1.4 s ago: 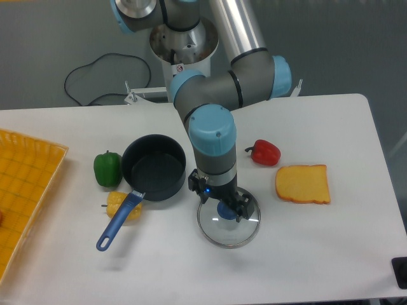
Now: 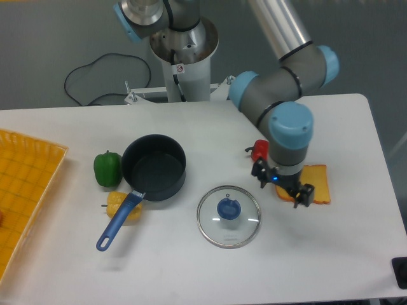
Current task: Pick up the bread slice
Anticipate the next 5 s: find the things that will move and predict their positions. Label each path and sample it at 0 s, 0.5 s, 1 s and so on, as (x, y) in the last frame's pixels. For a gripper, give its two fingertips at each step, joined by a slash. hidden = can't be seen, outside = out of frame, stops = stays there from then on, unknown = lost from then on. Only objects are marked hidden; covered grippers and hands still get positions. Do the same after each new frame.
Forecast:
gripper: (295, 204)/(265, 186) (312, 190)/(279, 179) (329, 174)/(296, 169) (338, 184)/(306, 181) (334, 183)/(301, 181) (328, 185)/(295, 182) (320, 189)/(288, 185) (321, 189)/(289, 185) (321, 191)/(289, 187) (316, 190)/(297, 188) (315, 190)/(304, 189)

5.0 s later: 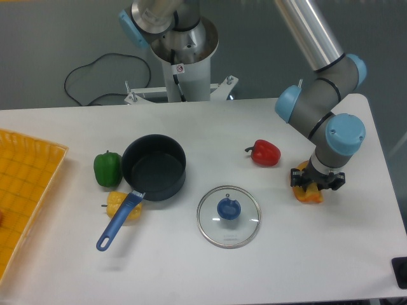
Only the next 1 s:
bread slice: (308, 184) (312, 177) (298, 179)
gripper: (315, 190)/(304, 189) (320, 184)/(308, 183) (308, 182)/(294, 180)

